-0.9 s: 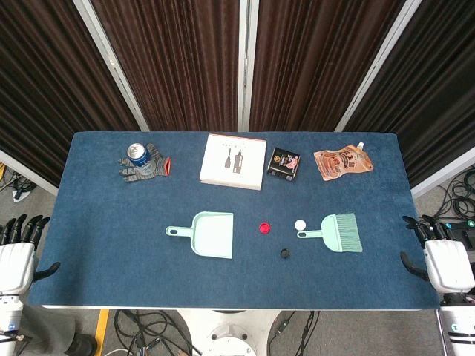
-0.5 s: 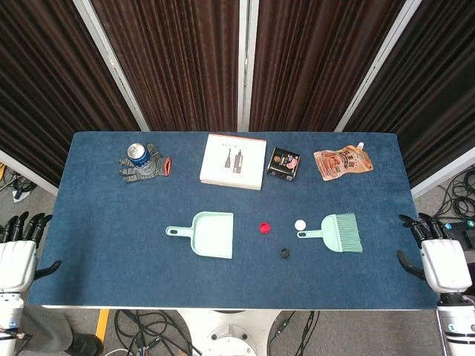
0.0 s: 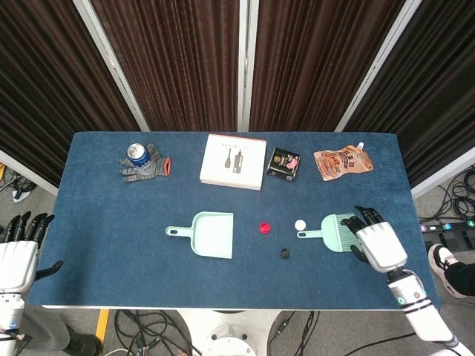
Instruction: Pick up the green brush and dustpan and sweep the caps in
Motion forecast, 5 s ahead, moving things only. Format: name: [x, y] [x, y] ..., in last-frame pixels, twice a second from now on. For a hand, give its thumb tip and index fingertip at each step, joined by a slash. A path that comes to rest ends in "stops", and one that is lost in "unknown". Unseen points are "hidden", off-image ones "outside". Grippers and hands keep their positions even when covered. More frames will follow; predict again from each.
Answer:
green brush: [336, 233] [336, 233] [336, 233] [336, 233] [338, 230] [343, 214] [348, 203] [346, 206] [346, 208] [340, 212] [316, 220]
left hand: [62, 262]/[53, 216] [64, 264]/[56, 218] [66, 263]/[58, 217] [67, 263]/[59, 217] [68, 260]/[62, 215] [111, 246]/[112, 214] [149, 238]/[155, 215] [169, 243]/[178, 218] [176, 240]/[183, 217] stops
right hand: [352, 246]/[341, 221] [330, 243]/[319, 220] [318, 239]/[308, 221] [313, 237]/[304, 223] [314, 238]/[305, 224] [328, 218]/[321, 203] [337, 204]/[332, 189] [336, 207]/[331, 192] [335, 209]/[330, 194] [329, 212]/[324, 198] [304, 221]/[298, 207]

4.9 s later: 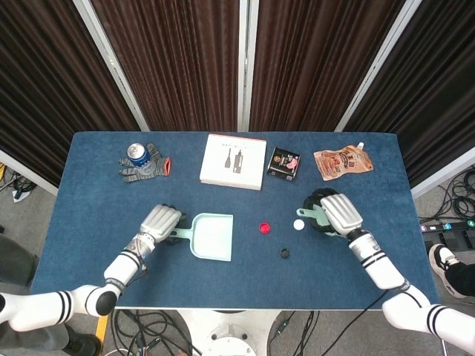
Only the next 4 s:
green brush: [322, 219] [290, 227] [261, 233] [258, 237] [280, 244] [264, 241] [242, 235] [235, 231] [270, 220]
green dustpan: [207, 237] [210, 236] [213, 236] [215, 236] [216, 236] [219, 237] [223, 237] stops
red cap: [264, 228] hidden hidden hidden [249, 228] [249, 228] hidden hidden [230, 231]
white cap: [298, 224] hidden hidden hidden [253, 238] [253, 238] hidden hidden [232, 242]
black cap: [285, 253] [285, 253] [285, 253] [285, 253] hidden hidden [250, 256] [239, 255] [236, 253]
left hand: [178, 241]/[185, 219] [181, 240]/[189, 218] [185, 239]/[193, 218] [186, 240]/[194, 218] [187, 238]/[196, 217] [190, 239]/[199, 217] [194, 240]/[203, 218] [196, 240]/[205, 219] [194, 237]/[206, 212]
right hand: [311, 220]/[304, 205] [278, 228]/[271, 215] [249, 235]/[241, 222] [245, 239]/[238, 226] [268, 246]/[262, 232] [252, 243]/[247, 230] [231, 236]/[227, 225] [223, 233]/[219, 222] [259, 224]/[253, 211]

